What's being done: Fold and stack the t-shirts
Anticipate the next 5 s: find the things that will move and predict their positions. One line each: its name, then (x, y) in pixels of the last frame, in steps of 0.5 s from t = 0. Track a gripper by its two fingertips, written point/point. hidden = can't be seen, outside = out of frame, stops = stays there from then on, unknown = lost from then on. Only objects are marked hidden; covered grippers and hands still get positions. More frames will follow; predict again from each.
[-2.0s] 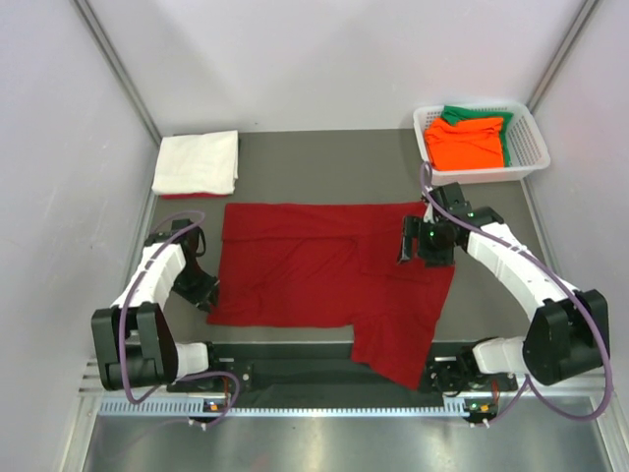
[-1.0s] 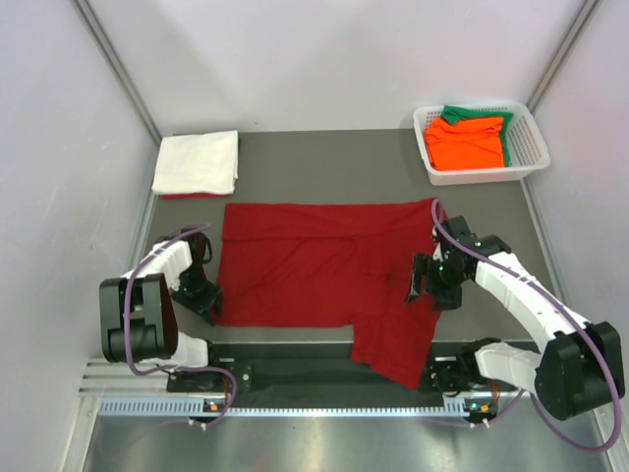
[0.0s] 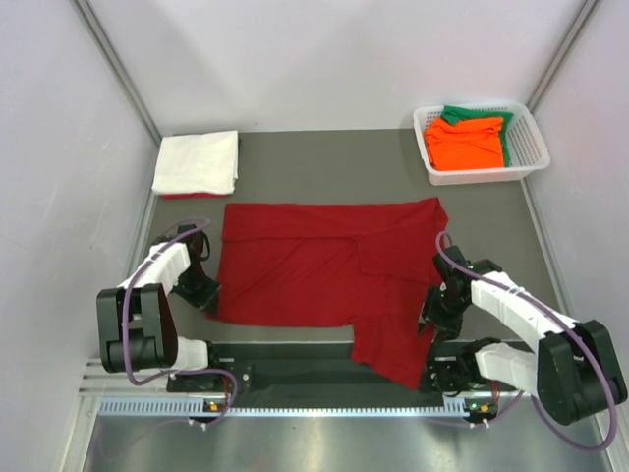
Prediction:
red t-shirt: (340, 275) (340, 275) (339, 273) (339, 260) (339, 249) (339, 245) stops
robot's left gripper: (213, 314)/(213, 314) (214, 314)/(214, 314) (212, 317)/(212, 317) (213, 296)/(213, 296) (217, 264)/(217, 264) (221, 246)/(221, 246) (222, 240)/(222, 240) (215, 238)/(222, 234) (246, 258)/(246, 258) (248, 255)/(249, 254) (231, 244)/(240, 239)
robot's right gripper: (419, 334)/(434, 341) (423, 340)/(425, 341) (429, 329)/(429, 329) (438, 288)/(438, 288) (424, 250)/(424, 250) (425, 248)/(425, 248) (422, 241)/(422, 241) (414, 219)/(427, 223) (346, 255)/(346, 255) (345, 265)/(345, 264) (346, 242)/(346, 242)

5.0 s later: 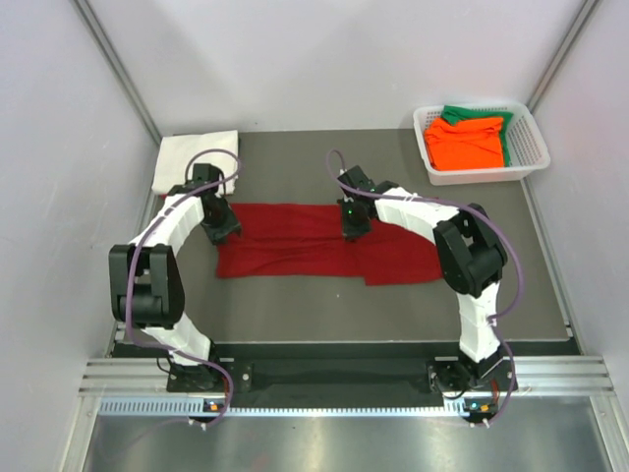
red t-shirt: (339, 242) (339, 242) (339, 242) (339, 242) (339, 242) (339, 242) (339, 244) (338, 247) (335, 256) (334, 260) (334, 263)
robot's left gripper: (228, 242)/(238, 237) (217, 233)/(224, 229) (221, 238)/(228, 234) (226, 239)/(226, 239) (231, 236)/(231, 236) (233, 236)/(233, 236) (230, 239)/(230, 239) (214, 251)/(214, 251) (210, 289)/(210, 289) (204, 301)/(204, 301) (209, 311)/(212, 307)
robot's right gripper: (346, 238)/(346, 238) (356, 231)/(365, 231) (402, 239)/(412, 242) (429, 245)/(444, 252) (431, 269)/(442, 274) (429, 271)/(438, 275) (439, 274)/(440, 274) (450, 279)/(451, 279) (451, 287)/(451, 288) (456, 298)/(456, 299) (457, 303)/(457, 303)

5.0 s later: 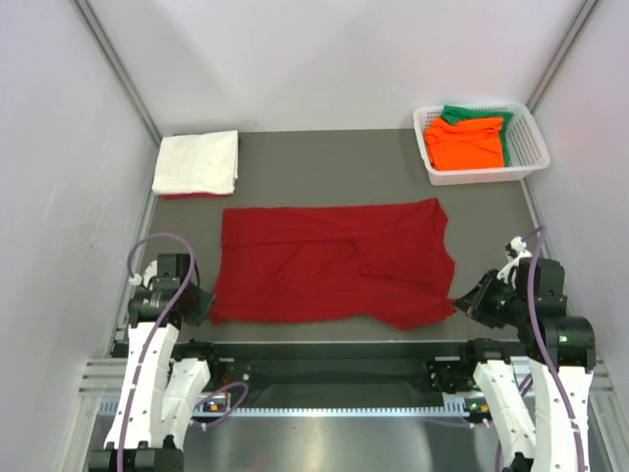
red t-shirt: (334, 264) (333, 266) (333, 266) (333, 266) (333, 265) (333, 265) (333, 263) (333, 262) (334, 258) (336, 248) (336, 243)
robot's left gripper: (207, 312)/(211, 305) (213, 306)/(218, 298) (214, 327)/(220, 313) (213, 336)/(217, 320) (219, 338)/(221, 323) (222, 327)/(222, 325) (223, 327)/(223, 327) (212, 316)/(212, 316) (213, 291)/(213, 291) (218, 258)/(218, 258) (219, 245)/(219, 245)
robot's right gripper: (456, 303)/(457, 303) (449, 308)/(449, 308) (444, 297)/(444, 297) (444, 288)/(444, 289) (444, 288)/(445, 288) (446, 290)/(446, 291) (452, 283)/(453, 283) (448, 289)/(448, 289) (447, 267)/(447, 267) (439, 220)/(440, 220) (434, 200)/(434, 200)

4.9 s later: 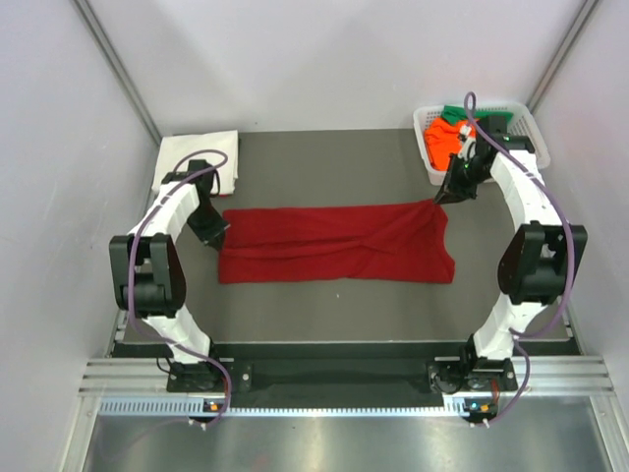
robot's left gripper: (219, 249)/(219, 249) (220, 243)/(220, 243) (221, 241)/(221, 241) (210, 232)/(219, 227) (245, 260)/(251, 257) (246, 264)/(251, 262) (240, 276)/(245, 274) (235, 259)/(240, 258) (273, 254)/(276, 253) (269, 237)/(273, 236) (267, 236)/(271, 235)
robot's right gripper: (435, 203)/(435, 203) (429, 197)/(430, 197) (426, 192)/(426, 192) (415, 199)/(437, 206) (441, 260)/(459, 268) (440, 262)/(453, 267) (448, 276)/(448, 276) (446, 253)/(464, 259) (380, 240)/(382, 241) (350, 249)/(351, 249) (338, 224)/(350, 226)

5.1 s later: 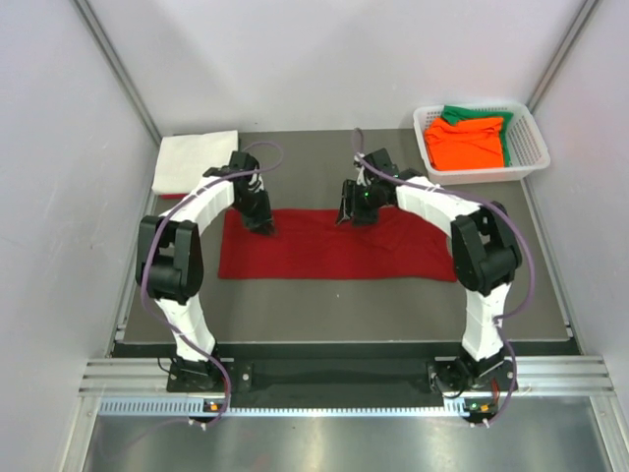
robot's left gripper: (271, 235)/(276, 233) (355, 242)/(361, 238) (379, 252)/(383, 248) (387, 248)/(390, 245) (386, 249)/(387, 247) (384, 250)/(385, 248) (382, 249)/(386, 243) (384, 249)/(388, 244) (390, 248)/(390, 248) (386, 250)/(386, 250) (377, 241)/(377, 241)
robot's right gripper: (338, 223)/(352, 225) (399, 218)/(417, 226) (410, 229)/(428, 238) (411, 233)/(429, 241) (408, 231)/(426, 240) (408, 234)/(425, 242) (407, 234)/(425, 242) (407, 234)/(425, 242) (412, 232)/(429, 241) (407, 226)/(424, 240) (403, 220)/(417, 235)

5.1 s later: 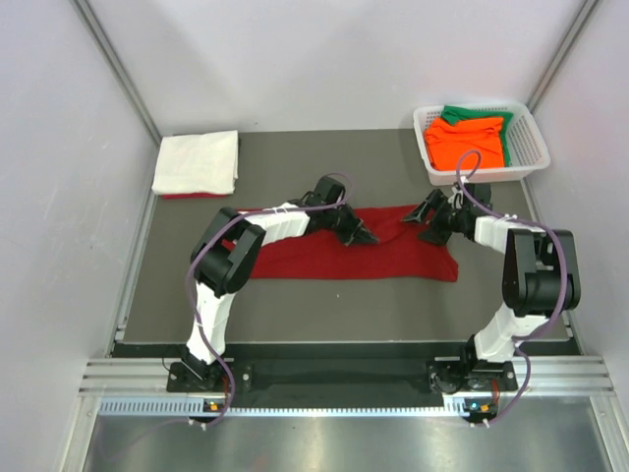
robot's left gripper: (377, 240)/(377, 240) (370, 222)/(370, 222) (370, 223)/(370, 223) (371, 224)/(371, 224) (373, 228)/(373, 228) (371, 236)/(371, 236) (372, 237)/(372, 237) (374, 235)/(374, 235) (374, 234)/(374, 234) (374, 237)/(374, 237) (371, 242)/(371, 242)
robot's right gripper: (403, 220)/(416, 235) (403, 213)/(415, 226) (409, 214)/(416, 220) (409, 210)/(414, 216) (413, 212)/(413, 212) (417, 213)/(418, 214) (412, 213)/(419, 220) (417, 217)/(421, 221) (417, 216)/(418, 217) (424, 209)/(424, 209) (429, 222)/(429, 222)

